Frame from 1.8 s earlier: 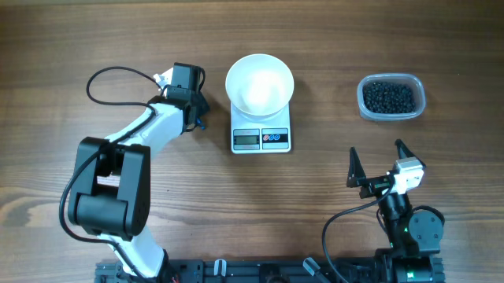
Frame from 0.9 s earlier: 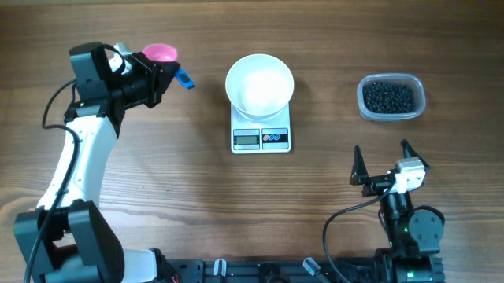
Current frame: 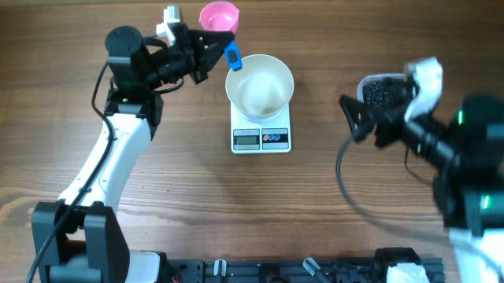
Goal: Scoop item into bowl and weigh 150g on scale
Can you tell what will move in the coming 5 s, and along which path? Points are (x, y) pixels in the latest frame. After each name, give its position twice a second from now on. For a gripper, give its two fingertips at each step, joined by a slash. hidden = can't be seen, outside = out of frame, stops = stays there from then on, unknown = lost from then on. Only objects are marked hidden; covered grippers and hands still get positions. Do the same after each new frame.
pink scoop with blue handle: (222, 28) (236, 15) (246, 4) (241, 2) (247, 0) (249, 0) (252, 0) (264, 2) (321, 18) (388, 67) (407, 91)
robot's left gripper: (234, 38)/(234, 38) (260, 32)/(260, 32) (254, 1)/(254, 1) outside outside outside outside (260, 23)/(271, 5) (261, 34)/(282, 28) (258, 47)/(284, 45) (254, 64)/(282, 63)
robot's right gripper: (340, 92)/(378, 76) (293, 70)/(300, 77) (264, 34)/(269, 42) (260, 13)/(262, 17) (257, 9)/(261, 16) (261, 6)/(263, 13) (259, 13)/(260, 14) (267, 23)/(267, 24) (350, 32)/(351, 33) (427, 72)/(429, 73) (408, 89)/(410, 89)

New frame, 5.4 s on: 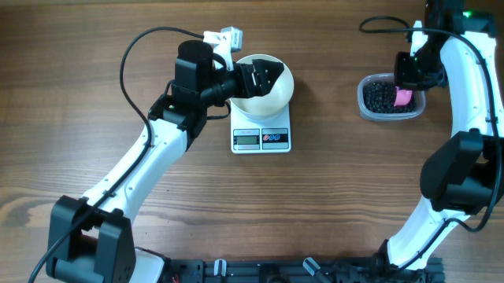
robot's right gripper: (404, 87)/(405, 87) (414, 82)/(415, 82) (409, 78)/(415, 79) (390, 86)/(431, 88) (394, 86)/(436, 88) (398, 85)/(415, 86) (402, 85)/(403, 85) (400, 85)/(402, 86) (403, 85)/(412, 85) (389, 85)/(430, 87) (407, 85)/(448, 93)

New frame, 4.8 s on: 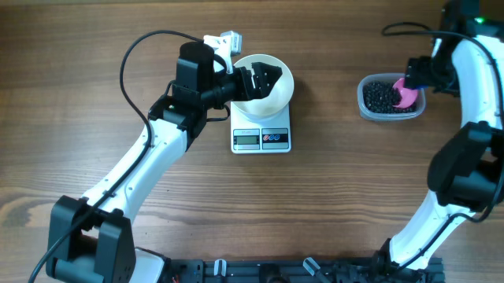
robot's left gripper: (251, 74)/(279, 72) (251, 74)/(279, 72) (251, 74)/(279, 72) (250, 73)/(279, 72) (250, 73)/(278, 72) (250, 73)/(278, 72) (250, 73)/(278, 72) (250, 73)/(278, 72) (249, 74)/(278, 73) (263, 73)/(263, 73) (277, 137)/(277, 138)
robot's right gripper: (413, 88)/(455, 94) (390, 79)/(425, 86) (402, 77)/(406, 78) (409, 83)/(410, 83) (400, 81)/(401, 81) (393, 83)/(394, 84) (396, 84)/(404, 88) (388, 75)/(418, 87) (403, 55)/(437, 66) (406, 49)/(441, 59) (407, 48)/(442, 58)

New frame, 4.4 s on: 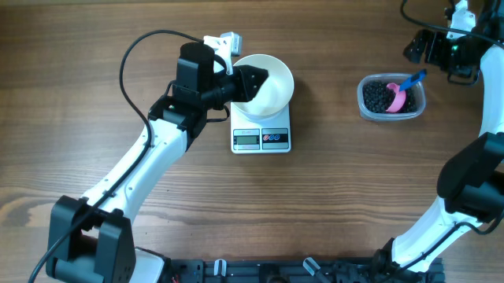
robot's left gripper: (262, 74)/(264, 74) (266, 117)/(266, 117) (287, 161)/(301, 179) (276, 139)/(295, 171) (269, 147)/(286, 177) (271, 144)/(288, 174) (267, 140)/(284, 169) stops

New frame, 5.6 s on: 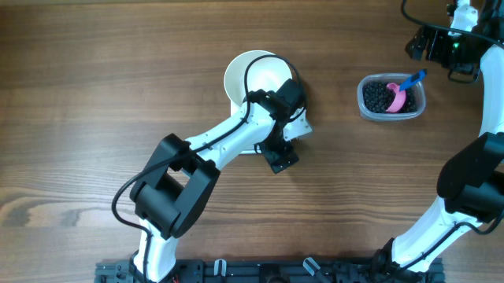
robot's left gripper: (266, 141)/(284, 169) (269, 148)/(288, 176) (268, 149)/(290, 175) (186, 78)/(217, 86) (157, 66)/(191, 64) (220, 119)/(253, 130) (269, 158)/(292, 183) (266, 140)/(286, 167) (266, 141)/(285, 170) (267, 142)/(286, 170) (267, 140)/(289, 166)

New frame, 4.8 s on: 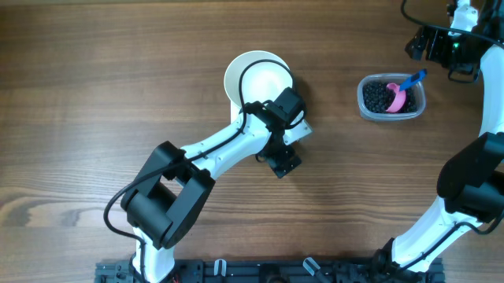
robot's left gripper: (267, 141)/(287, 168) (266, 139)/(289, 165) (267, 143)/(290, 168) (246, 114)/(276, 136) (130, 75)/(168, 70) (115, 85)/(152, 76) (165, 113)/(199, 110) (158, 121)/(193, 115) (183, 116)/(214, 122) (183, 117)/(212, 132) (167, 106)/(199, 124)

